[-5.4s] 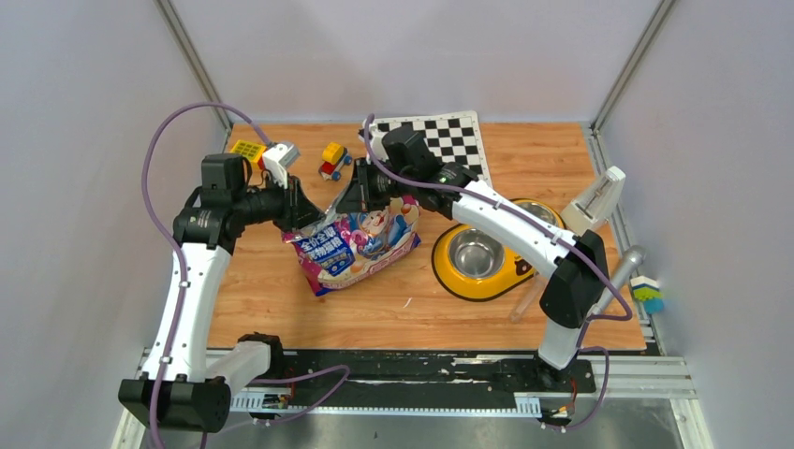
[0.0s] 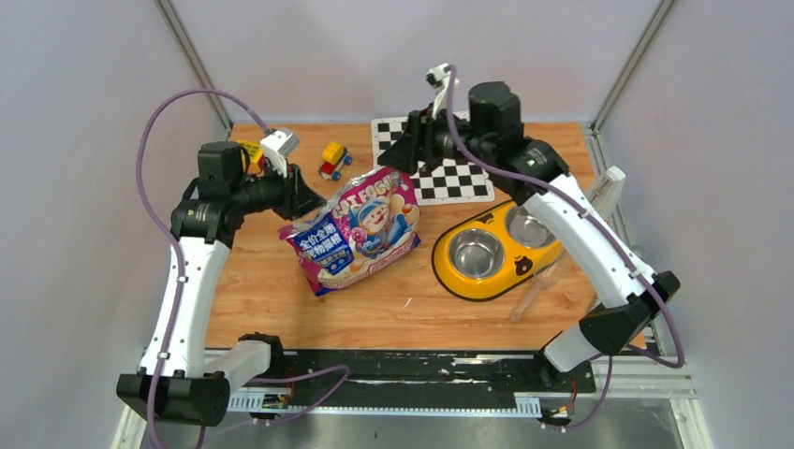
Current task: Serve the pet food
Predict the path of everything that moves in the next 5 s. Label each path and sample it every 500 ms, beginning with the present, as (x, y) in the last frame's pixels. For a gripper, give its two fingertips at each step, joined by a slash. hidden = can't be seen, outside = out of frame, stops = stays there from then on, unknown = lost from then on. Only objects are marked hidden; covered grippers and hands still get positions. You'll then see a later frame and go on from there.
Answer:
robot's left gripper: (320, 198)/(325, 200) (321, 170)/(334, 179) (340, 149)/(358, 165) (358, 151)/(375, 168) (364, 152)/(381, 169) (358, 155)/(374, 170) (359, 159)/(371, 172) (360, 171)/(368, 180) (356, 161)/(367, 173) (357, 166)/(365, 174) (356, 171)/(362, 178)
robot's right gripper: (378, 160)/(391, 153) (389, 179)/(412, 162) (394, 176)/(418, 156) (394, 182)/(417, 162) (394, 185)/(416, 164) (395, 186)/(417, 165) (395, 186)/(417, 166) (392, 182)/(415, 166) stops

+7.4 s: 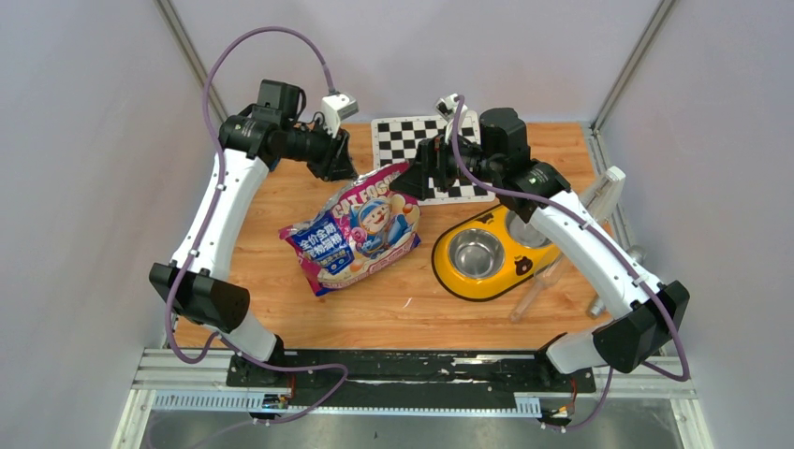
robot's left gripper: (353, 172)/(357, 176) (354, 173)/(359, 178) (356, 176)/(359, 180) (360, 179)/(361, 181) (363, 184)/(364, 186) (367, 190)/(367, 190) stops
robot's right gripper: (390, 185)/(410, 171) (389, 186)/(410, 172) (387, 186)/(407, 175) (380, 182)/(396, 180) (379, 179)/(393, 181) (380, 180)/(391, 183) (382, 192)/(392, 195) (387, 188)/(393, 190) (389, 188)/(390, 188) (392, 186)/(393, 187) (393, 185)/(397, 186)

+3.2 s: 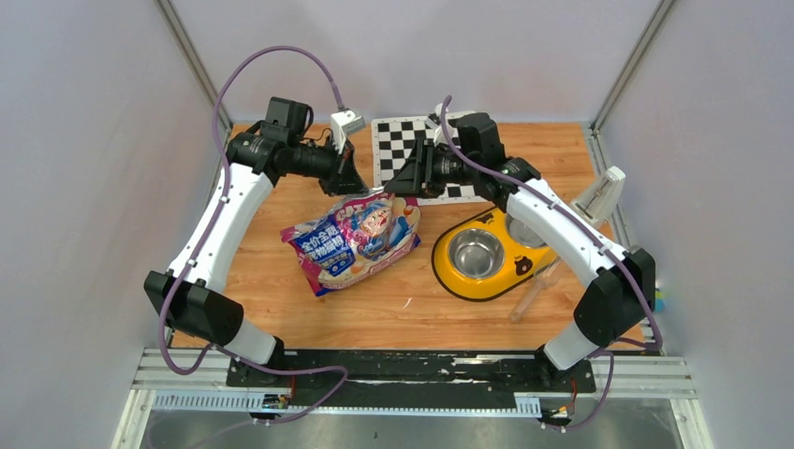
robot's right gripper: (385, 189)/(394, 192) (388, 188)/(391, 189) (390, 188)/(391, 189) (395, 184)/(396, 184) (390, 189)/(395, 191) (397, 182)/(401, 186) (390, 183)/(394, 188) (387, 180)/(390, 183) (390, 179)/(393, 182) stops

